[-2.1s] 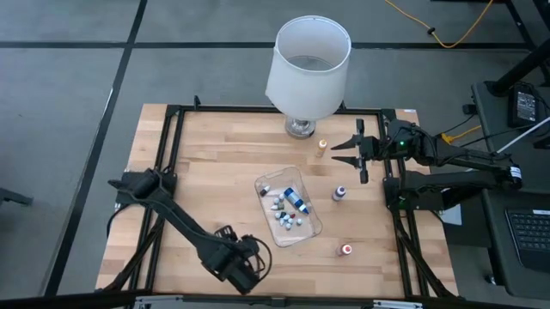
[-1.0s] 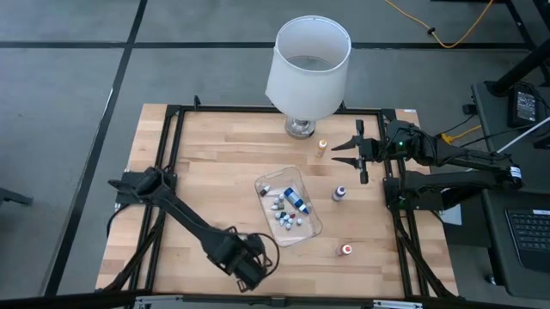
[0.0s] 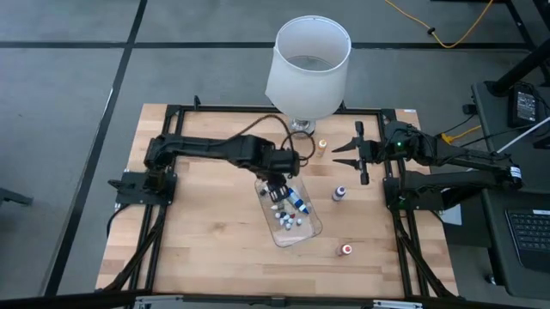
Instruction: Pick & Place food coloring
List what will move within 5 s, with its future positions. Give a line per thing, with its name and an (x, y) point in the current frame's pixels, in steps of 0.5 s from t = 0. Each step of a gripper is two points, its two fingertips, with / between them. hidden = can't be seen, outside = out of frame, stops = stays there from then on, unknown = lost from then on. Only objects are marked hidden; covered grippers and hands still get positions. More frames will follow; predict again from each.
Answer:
robot's left gripper: (277, 173)/(280, 180) (279, 181)/(280, 187) (279, 180)/(281, 187) (279, 179)/(282, 188) (279, 167)/(283, 177) (251, 163)/(259, 173) (233, 114)/(238, 126) (236, 87)/(239, 97) (217, 116)/(219, 123) (215, 149)/(215, 154) (213, 156)/(212, 164)
robot's right gripper: (332, 160)/(332, 152) (333, 162)/(332, 154) (334, 163)/(333, 155) (334, 163)/(333, 155) (337, 162)/(336, 154) (356, 178)/(354, 160) (353, 188)/(353, 172) (350, 197)/(349, 181) (335, 196)/(335, 180) stops

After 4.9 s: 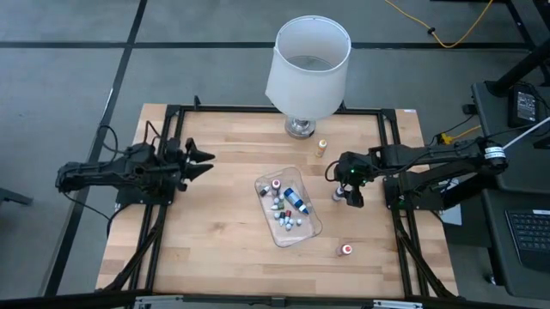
blue food coloring bottle: (339, 194) (339, 194) (339, 194) (339, 194) (339, 194) (339, 193) (339, 192) (332, 186) (319, 196) (315, 203) (313, 213)
robot's left gripper: (216, 156)/(214, 164) (212, 153)/(213, 160) (219, 166)/(218, 174) stops
robot's right gripper: (339, 196)/(338, 180) (338, 196)/(338, 180) (339, 197)/(338, 181) (339, 197)/(338, 181) (342, 197)/(342, 181) (337, 200)/(338, 185) (339, 196)/(339, 187) (336, 190)/(335, 182) (324, 200)/(321, 190) (318, 212)/(314, 203) (319, 220)/(313, 211)

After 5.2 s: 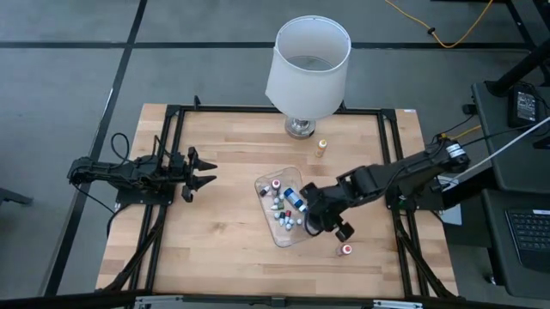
blue food coloring bottle: (312, 217) hidden hidden hidden hidden hidden hidden hidden hidden (306, 231) (306, 231)
robot's right gripper: (316, 227)/(309, 219) (312, 231)/(305, 224) (310, 232)/(303, 225) (310, 233)/(304, 226) (310, 233)/(303, 226) (309, 232)/(302, 224) (311, 234)/(304, 226) (311, 234)/(304, 226) (313, 236)/(302, 225) (315, 230)/(304, 219) (316, 209)/(307, 196)

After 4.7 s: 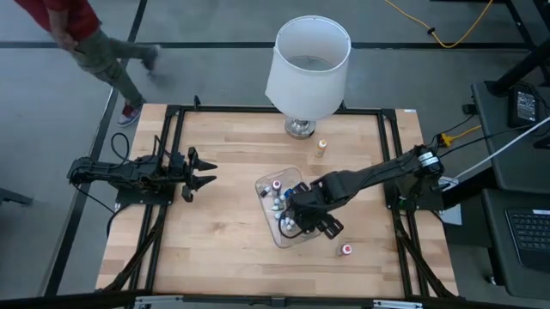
yellow food coloring bottle: (321, 149) (321, 149) (321, 149) (321, 149) (321, 149) (321, 149) hidden hidden hidden (325, 150) (333, 165)
robot's right gripper: (314, 225)/(304, 213) (314, 193)/(308, 178) (324, 164)/(326, 151) (321, 147)/(327, 134) (323, 134)/(334, 122) (325, 146)/(336, 135) (319, 145)/(329, 135) (316, 146)/(326, 136) (316, 147)/(323, 140) (319, 149)/(324, 143) (334, 164)/(336, 157)

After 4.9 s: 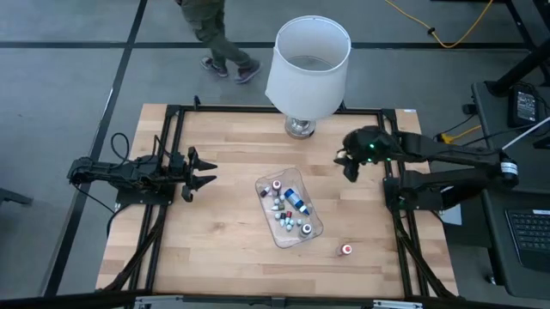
yellow food coloring bottle: (337, 159) (317, 188) (289, 220) (286, 230) hidden hidden hidden hidden (281, 233) stops
robot's right gripper: (334, 160)/(337, 153) (316, 193)/(315, 183) (289, 226)/(285, 216) (289, 238)/(284, 228) (285, 241)/(281, 231) (283, 236)/(279, 227) (280, 240)/(276, 231) (280, 240)/(276, 229) (282, 238)/(277, 226) (305, 215)/(302, 202) (351, 229)/(348, 216)

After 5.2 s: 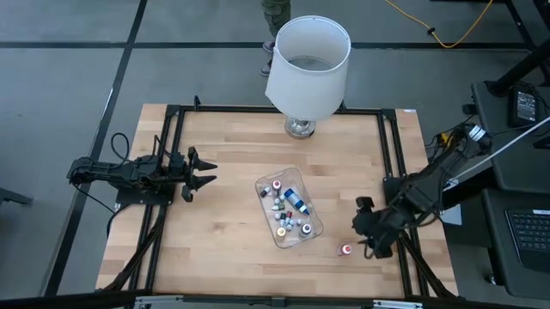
red food coloring bottle: (344, 251) (344, 251) (344, 251) (344, 251) (348, 238) (320, 218) (298, 205) hidden hidden hidden hidden
robot's right gripper: (358, 242)/(353, 228) (355, 253)/(347, 234) (351, 264)/(341, 246) (351, 256)/(346, 248) (358, 240)/(353, 231) (325, 219)/(320, 209) (291, 205)/(287, 196) (274, 195)/(271, 186) (275, 191)/(272, 182) (274, 193)/(271, 185) (272, 197)/(269, 188)

